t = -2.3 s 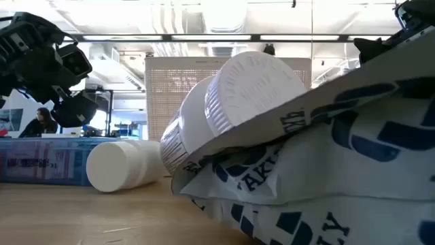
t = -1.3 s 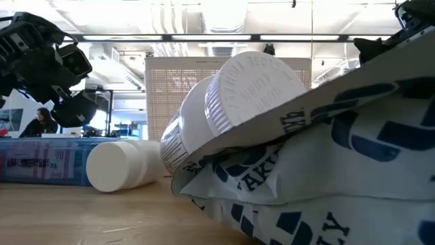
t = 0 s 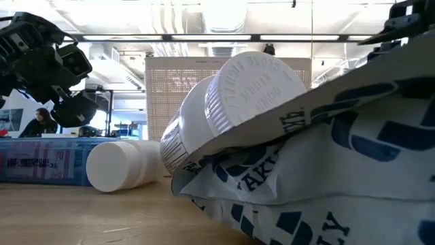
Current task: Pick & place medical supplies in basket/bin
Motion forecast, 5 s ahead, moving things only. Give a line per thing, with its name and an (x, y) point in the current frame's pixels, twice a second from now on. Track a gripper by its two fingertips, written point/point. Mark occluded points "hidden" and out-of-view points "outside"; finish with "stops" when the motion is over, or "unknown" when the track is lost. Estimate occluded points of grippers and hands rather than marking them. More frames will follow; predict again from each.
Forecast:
small white pill bottle: hidden hidden hidden hidden hidden hidden hidden (304, 21) (272, 30) hidden hidden
robot's right gripper: (362, 47)/(360, 93) (417, 83)/(434, 118) outside outside outside outside outside (322, 40)/(330, 59) (255, 21)/(261, 34) (222, 42)/(232, 47) (254, 53)/(269, 55)

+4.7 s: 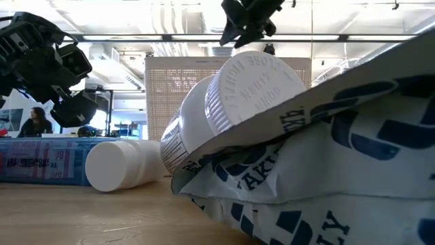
robot's left gripper: (93, 115)/(80, 95) (93, 115)/(80, 95) (93, 115)/(80, 95) (93, 115)/(80, 95) (93, 115)/(80, 95) (111, 106)/(107, 84) (122, 108)/(127, 91) (83, 92)/(87, 75) outside outside outside
robot's right gripper: (221, 46)/(234, 49) (280, 52)/(298, 54) (345, 79)/(377, 79) (351, 141)/(391, 144) (338, 139)/(373, 150) (334, 135)/(369, 146) stops

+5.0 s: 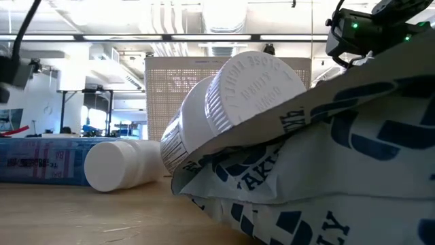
robot's left gripper: outside outside (179, 29)/(186, 22) (171, 44)/(179, 34) (44, 27)/outside outside outside outside stops
robot's right gripper: (335, 137)/(368, 145) (334, 137)/(368, 145) (334, 137)/(367, 145) (335, 139)/(366, 146) (336, 141)/(363, 146) (336, 134)/(359, 140) (338, 122)/(362, 123) (338, 156)/(344, 148) (339, 165)/(341, 160) (348, 95)/(350, 110) (259, 13)/(265, 29)

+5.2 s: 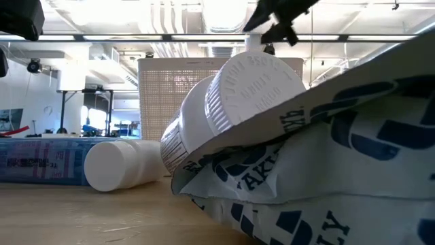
red bottle: hidden hidden hidden hidden (19, 52) (107, 44) (177, 37) hidden hidden hidden hidden
robot's left gripper: outside outside outside outside (22, 17)/(16, 6) outside (175, 32)/(185, 19) (161, 12)/outside (157, 12)/outside (157, 16)/outside (157, 17)/outside
robot's right gripper: (242, 35)/(252, 46) (244, 39)/(256, 47) (260, 33)/(272, 42) (261, 35)/(274, 43) (261, 34)/(273, 43) (265, 21)/(278, 33) (279, 18)/(293, 31) (337, 50)/(341, 63) (395, 117)/(385, 121) (384, 163)/(380, 155) (353, 121)/(353, 124)

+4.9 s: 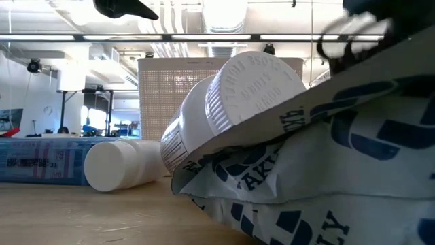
white bottle with blue label: hidden (290, 33) (268, 21) hidden hidden hidden hidden hidden hidden hidden hidden
plain white plastic bottle: (126, 165) (126, 165) (126, 165) (126, 165) (126, 165) (126, 165) (126, 165) (126, 165) (120, 166) (107, 166) (107, 166)
robot's left gripper: (157, 17)/outside (155, 20)/outside (153, 26)/outside (131, 56)/(147, 32) (106, 98)/(119, 79) (108, 96)/(118, 78) (100, 93)/(105, 73) (88, 92)/(89, 70) (85, 95)/(86, 73) (43, 94)/(32, 71) (36, 96)/(19, 80)
robot's right gripper: (374, 149)/(373, 149) (282, 12)/(289, 20) (249, 38)/(259, 48) (264, 29)/(277, 39) (300, 38)/(314, 47) (336, 66)/(348, 77) (337, 77)/(351, 99) (381, 90)/(391, 116) (296, 120)/(320, 140) (226, 102)/(257, 119) (239, 128)/(235, 124)

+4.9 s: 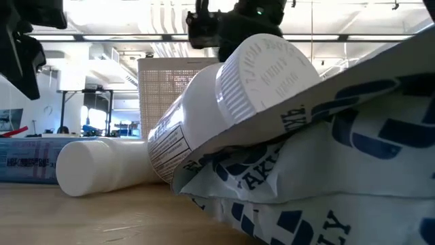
small green bottle: hidden hidden hidden hidden (209, 62) (231, 27) hidden hidden hidden hidden hidden
large white bottle with ribbed cap: (228, 111) (228, 111) (227, 110) (231, 108) (231, 108) (231, 108) (231, 108) (231, 108) (235, 108) (244, 106) (249, 104)
plain white plastic bottle: (107, 166) (107, 166) (107, 166) (110, 166) (110, 166) (110, 166) (110, 166) (110, 166) (113, 166) stops
white packet with blue print: (326, 157) (326, 157) (326, 157) (330, 158) (330, 158) (330, 158) (330, 158) (330, 158) (333, 159) (337, 166) (340, 173)
robot's left gripper: (36, 95)/(20, 79) (35, 96)/(19, 78) (38, 95)/(24, 76) (38, 95)/(24, 76) (37, 99)/(23, 81) (43, 98)/(36, 81) outside/(19, 123) (5, 163)/(30, 137) (17, 160)/(41, 130) (20, 158)/(44, 126) (19, 167)/(44, 136)
robot's right gripper: (226, 122)/(226, 121) (228, 130)/(220, 125) (222, 151)/(212, 144) (227, 164)/(223, 158) (189, 36)/(193, 40) (223, 29)/(238, 36) outside/(222, 13) (169, 6)/(197, 43) (137, 90)/(172, 123) (134, 138)/(171, 168) (120, 124)/(154, 155)

